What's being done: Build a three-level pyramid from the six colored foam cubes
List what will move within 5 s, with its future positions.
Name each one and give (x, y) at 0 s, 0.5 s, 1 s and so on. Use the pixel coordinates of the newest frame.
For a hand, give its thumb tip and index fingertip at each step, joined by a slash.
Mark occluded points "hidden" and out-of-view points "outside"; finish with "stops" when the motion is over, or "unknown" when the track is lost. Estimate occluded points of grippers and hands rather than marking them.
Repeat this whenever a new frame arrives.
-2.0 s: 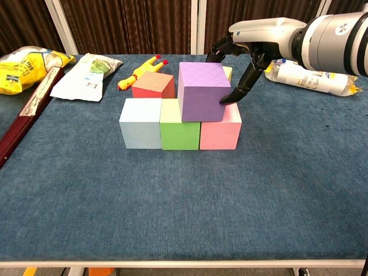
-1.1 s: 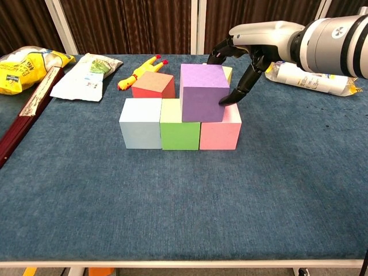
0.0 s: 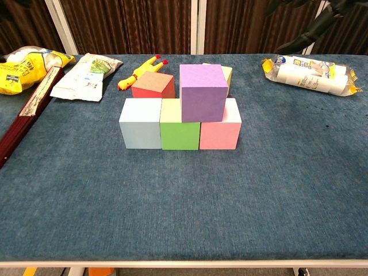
red foam cube: (154, 94) (154, 94) (154, 94) (154, 94) (144, 84) (118, 58) (88, 55) (101, 70) (128, 75) (147, 85) (152, 90)
left robot hand: (5, 60)/(30, 6) (74, 68)/(106, 31) (112, 92)/(144, 62) (134, 98)/(161, 71) (131, 90)/(151, 63) (109, 65)/(120, 35) (78, 65)/(91, 30) (89, 81)/(103, 44) (117, 86)/(131, 48) (138, 96)/(152, 58) (144, 102)/(157, 64)
right robot hand: (276, 51)/(266, 14) (298, 44)/(287, 9) (303, 45)/(292, 11) (305, 49)/(295, 17) (306, 51)/(296, 19) (305, 52)/(295, 19) (304, 51)/(292, 18) (310, 51)/(298, 17) (313, 51)/(301, 17) (316, 51)/(304, 18) (319, 52)/(306, 18)

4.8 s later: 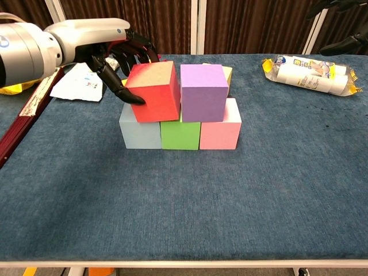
left robot hand: (145, 102)/(158, 65) (142, 101)/(155, 63) (142, 99)/(161, 57) (140, 96)/(161, 57) (143, 90)/(158, 62) (147, 90)/(159, 65) (149, 93)/(158, 66) (151, 94)/(159, 66) (151, 93)/(160, 64) (152, 94)/(160, 66) (153, 97)/(167, 61)
right robot hand: (319, 52)/(306, 18) (320, 52)/(306, 18) (321, 52)/(308, 18) (322, 51)/(309, 18) (321, 52)/(308, 19) (320, 52)/(307, 19) (322, 53)/(309, 20) (323, 52)/(311, 20) (324, 52)/(311, 20) (324, 52)/(312, 20) (326, 51)/(314, 20)

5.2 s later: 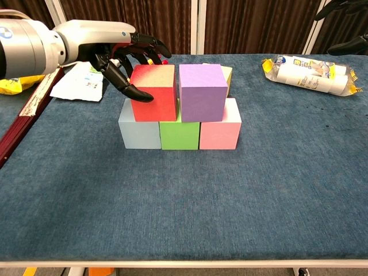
yellow foam cube: (213, 85) (213, 85) (213, 85) (213, 85) (211, 85) (212, 85) (211, 85) (210, 82) (214, 66) (225, 20) (195, 26)
left robot hand: (153, 99)/(171, 57) (95, 62)/(115, 8) (41, 55)/(52, 6) (18, 55)/(28, 7) (17, 57)/(29, 11) (21, 59)/(35, 13) (21, 58)/(35, 12) (20, 57)/(35, 12) (18, 57)/(33, 10) (22, 55)/(38, 7) (21, 54)/(37, 7)
right robot hand: (327, 51)/(315, 20) (325, 51)/(315, 30) (275, 67)/(267, 30) (239, 79)/(235, 39) (223, 85)/(218, 48) (223, 84)/(219, 46) (220, 82)/(211, 49) (222, 81)/(216, 49) (224, 66)/(215, 45) (238, 12)/(227, 0) (213, 20)/(204, 1)

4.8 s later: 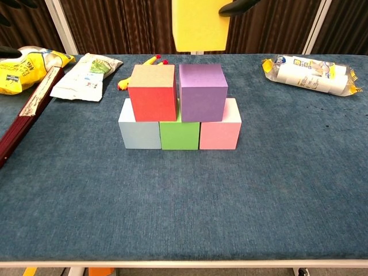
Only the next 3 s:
yellow foam cube: (201, 21) (187, 34) (185, 41) (183, 48) (180, 51) stops
right robot hand: (219, 12)/(208, 0) (204, 32)/(197, 2) (200, 42)/(193, 9) (197, 49)/(190, 16) (196, 51)/(186, 18) (197, 53)/(186, 15) (203, 55)/(197, 0)

